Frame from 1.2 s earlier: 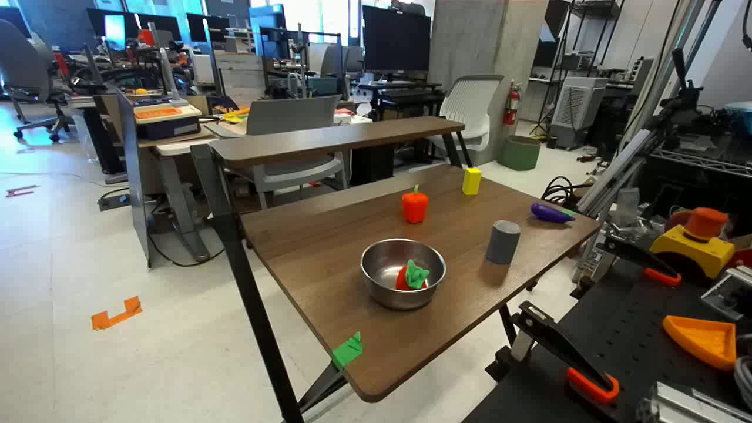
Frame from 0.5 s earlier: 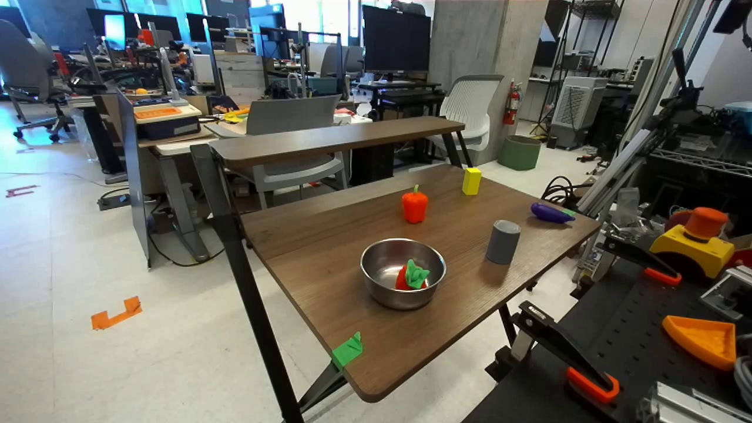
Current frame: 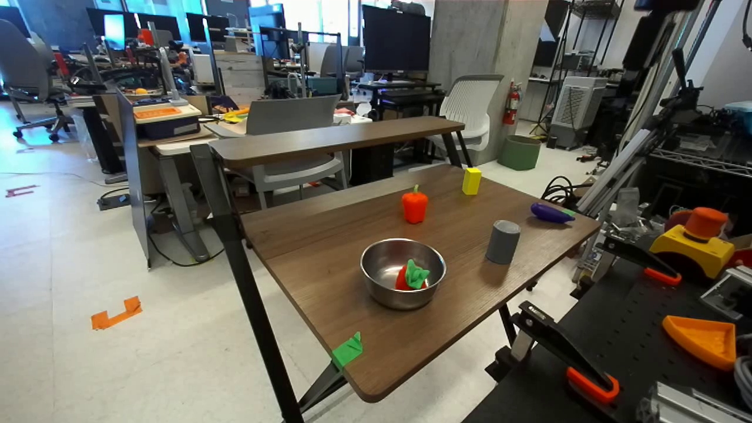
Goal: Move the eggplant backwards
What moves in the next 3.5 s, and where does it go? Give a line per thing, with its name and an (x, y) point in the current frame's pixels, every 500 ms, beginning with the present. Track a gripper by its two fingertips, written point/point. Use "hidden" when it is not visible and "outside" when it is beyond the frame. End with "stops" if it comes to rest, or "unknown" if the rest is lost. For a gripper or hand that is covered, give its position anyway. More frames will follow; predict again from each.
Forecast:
purple toy eggplant: (550, 213) (550, 213) (550, 213) (550, 213) (552, 213) (543, 192) (515, 193) (482, 202)
gripper: (636, 88)/(627, 95) (584, 150)/(571, 159) (560, 186)/(549, 198) (550, 201)/(542, 211) (550, 213)/(547, 217) (544, 196)/(540, 199) (503, 170)/(498, 172) (478, 196)/(472, 198)

